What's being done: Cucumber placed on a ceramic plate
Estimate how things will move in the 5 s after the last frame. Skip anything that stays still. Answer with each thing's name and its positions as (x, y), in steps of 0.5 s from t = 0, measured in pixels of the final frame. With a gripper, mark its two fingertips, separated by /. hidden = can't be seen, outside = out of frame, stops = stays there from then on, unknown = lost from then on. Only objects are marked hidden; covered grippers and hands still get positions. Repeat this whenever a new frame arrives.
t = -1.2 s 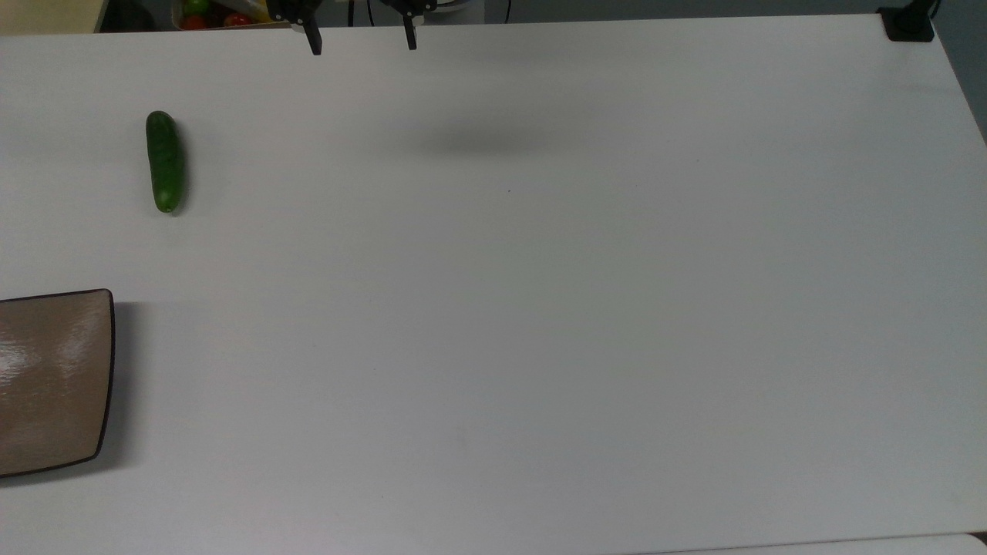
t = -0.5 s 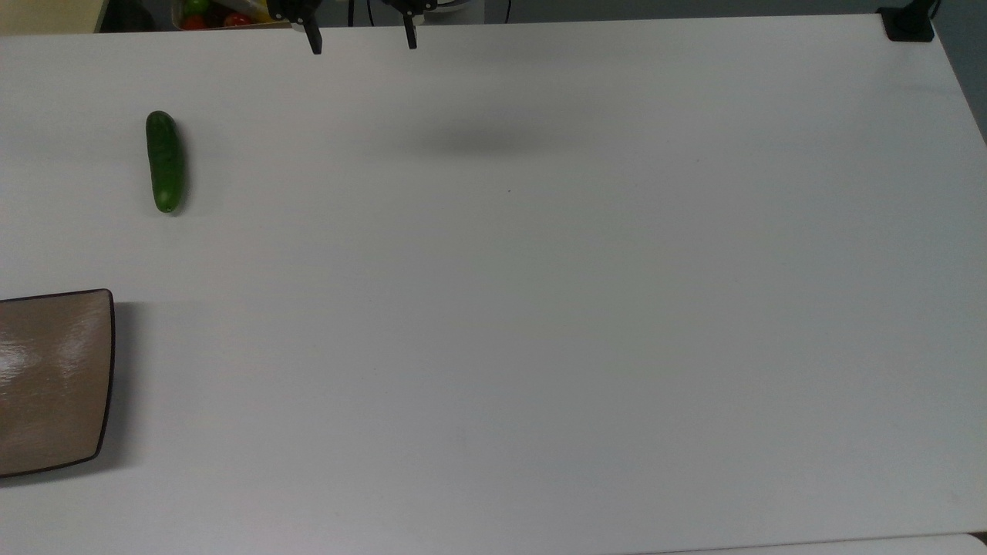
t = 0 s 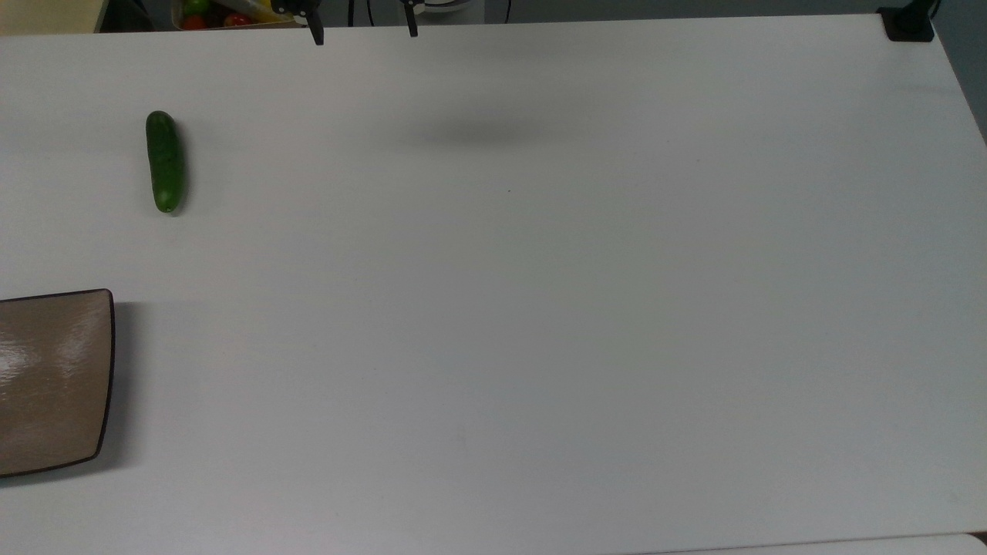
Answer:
green cucumber: (163, 162) (163, 162) (163, 162) (163, 162) (163, 162) (163, 162) (163, 162) (163, 162) (165, 162) (164, 159) (110, 153)
gripper: (325, 42)/(410, 35) (268, 40)/(349, 14) (210, 27)/(291, 3) (127, 20)/(208, 1) (96, 93)/(173, 80) (109, 140)/(179, 127) (130, 158)/(195, 145) (138, 167)/(201, 155) (149, 168)/(192, 159) (152, 166)/(183, 159) (95, 159)/(130, 154)

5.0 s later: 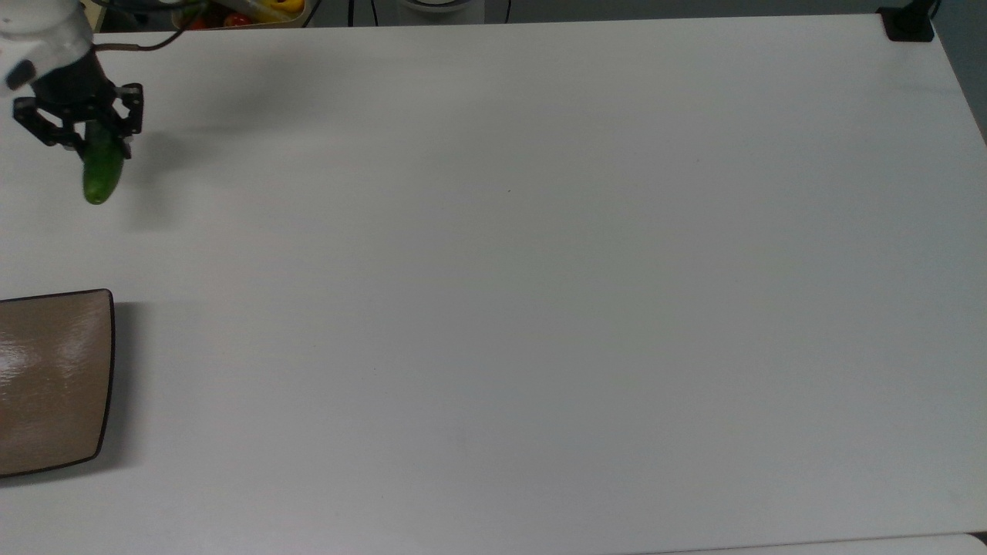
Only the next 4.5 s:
green cucumber: (105, 153) (72, 172) (3, 246) hidden (3, 361) (16, 383) (23, 395) stops
gripper: (89, 159)/(125, 155) (54, 180)/(93, 177) outside/(14, 252) outside/(6, 333) outside/(27, 366) outside/(38, 367) outside/(20, 328) outside/(75, 190) (120, 31)/(205, 38) outside

